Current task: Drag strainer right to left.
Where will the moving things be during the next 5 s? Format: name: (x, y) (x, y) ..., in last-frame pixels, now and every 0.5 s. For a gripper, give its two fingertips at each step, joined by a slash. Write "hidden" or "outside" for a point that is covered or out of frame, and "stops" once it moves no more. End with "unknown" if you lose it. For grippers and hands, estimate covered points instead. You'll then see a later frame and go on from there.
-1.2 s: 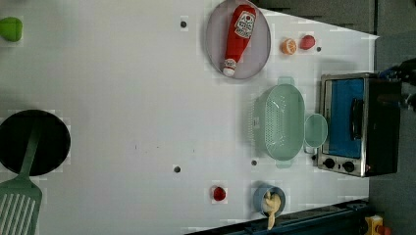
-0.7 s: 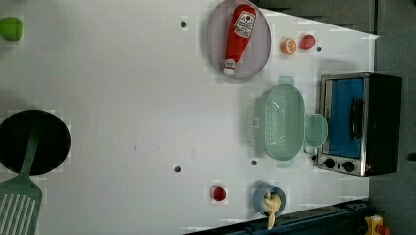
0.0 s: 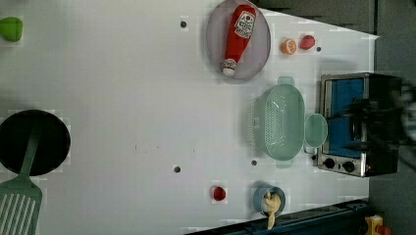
green oval strainer: (279, 122) (279, 122) (278, 122) (271, 125) (260, 126) (248, 128) (232, 132) (213, 131) (189, 131) (172, 130) (160, 133)
black robot gripper: (327, 117)/(343, 147) (302, 115)/(312, 145) (277, 113)/(281, 143) (253, 118)/(256, 146) (244, 116)/(247, 146) (232, 115)/(236, 147) (213, 117)/(215, 150) (191, 116)/(193, 150) (165, 118)/(168, 152) (144, 116)/(147, 151) (128, 119)/(132, 155)

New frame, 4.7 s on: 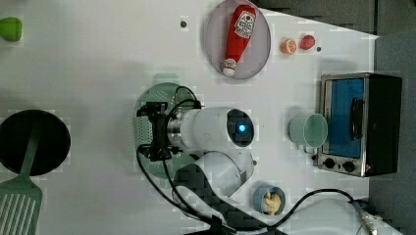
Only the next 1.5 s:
green oval strainer: (166, 130) (155, 135) stops
black robot gripper: (137, 113)/(139, 150) (123, 124)/(129, 158) (179, 122)/(191, 155) (360, 81)/(365, 117)

